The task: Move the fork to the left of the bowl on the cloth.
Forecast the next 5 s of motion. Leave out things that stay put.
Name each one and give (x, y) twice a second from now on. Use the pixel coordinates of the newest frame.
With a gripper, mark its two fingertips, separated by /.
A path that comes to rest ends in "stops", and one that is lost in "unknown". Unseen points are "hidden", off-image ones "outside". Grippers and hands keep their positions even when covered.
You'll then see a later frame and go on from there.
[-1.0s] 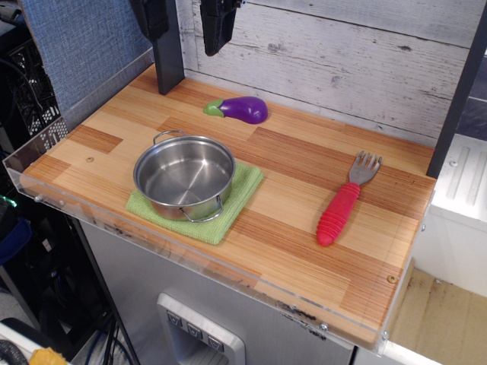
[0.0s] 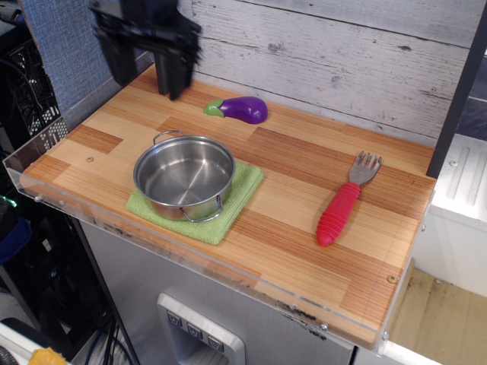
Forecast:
red-handled fork: (348, 198) (348, 198) (348, 198) (350, 199) (361, 203) (351, 193) (304, 141) (174, 131) (89, 108) (96, 113) (110, 139)
black robot gripper: (123, 82)/(174, 98) (232, 123)/(289, 142) (301, 176)/(358, 202) (310, 213)/(358, 238) (330, 217)/(361, 233) (320, 208)/(349, 224) (275, 158)/(303, 172) (145, 145)/(172, 153) (59, 119)/(85, 126) (67, 124)/(90, 132) (81, 150)/(104, 160)

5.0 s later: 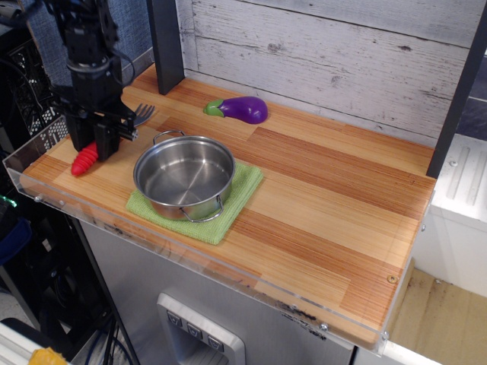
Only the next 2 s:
black robot gripper: (81, 150)/(104, 160) (80, 147)/(102, 157) (65, 144)/(104, 157) (78, 91)/(124, 104) (135, 78)/(183, 91)

